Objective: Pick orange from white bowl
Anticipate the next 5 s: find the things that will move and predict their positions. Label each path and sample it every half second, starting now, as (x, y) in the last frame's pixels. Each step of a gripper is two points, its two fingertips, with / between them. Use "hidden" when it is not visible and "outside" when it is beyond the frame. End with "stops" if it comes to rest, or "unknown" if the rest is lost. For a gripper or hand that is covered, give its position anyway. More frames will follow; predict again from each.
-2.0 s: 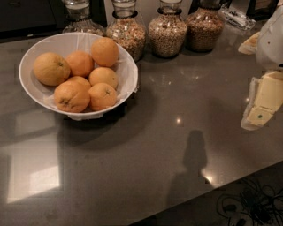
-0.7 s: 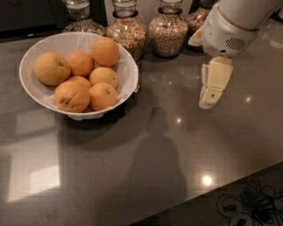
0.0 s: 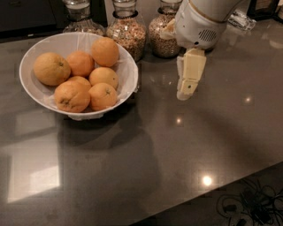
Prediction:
robot gripper: (182, 97)/(162, 35) (171, 94)/(149, 33) (142, 86)/(115, 25) (123, 82)/(93, 23) (103, 77)/(72, 20) (100, 77)/(69, 18) (90, 75)/(64, 14) (79, 73)/(57, 8) (77, 74)/(56, 9) (75, 74)/(57, 16) (69, 74)/(54, 24)

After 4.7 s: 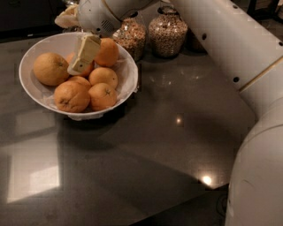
robot gripper: (72, 72)/(57, 21) (67, 74)/(52, 25) (66, 76)/(50, 28) (66, 78)/(49, 29) (63, 78)/(48, 31) (60, 79)/(45, 34) (55, 81)/(41, 38) (52, 84)/(39, 47) (48, 84)/(36, 53) (45, 83)/(36, 56) (44, 83)/(36, 57)

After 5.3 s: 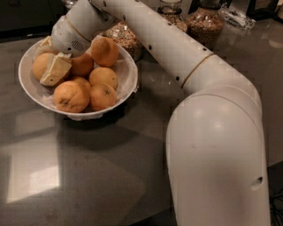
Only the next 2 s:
large yellowish orange: (51, 69) (53, 68) (61, 63) (80, 55) (96, 42)
robot gripper: (44, 83)/(35, 57) (46, 81)/(37, 54) (55, 78)/(46, 49) (74, 70)/(64, 40) (90, 59)/(79, 27)

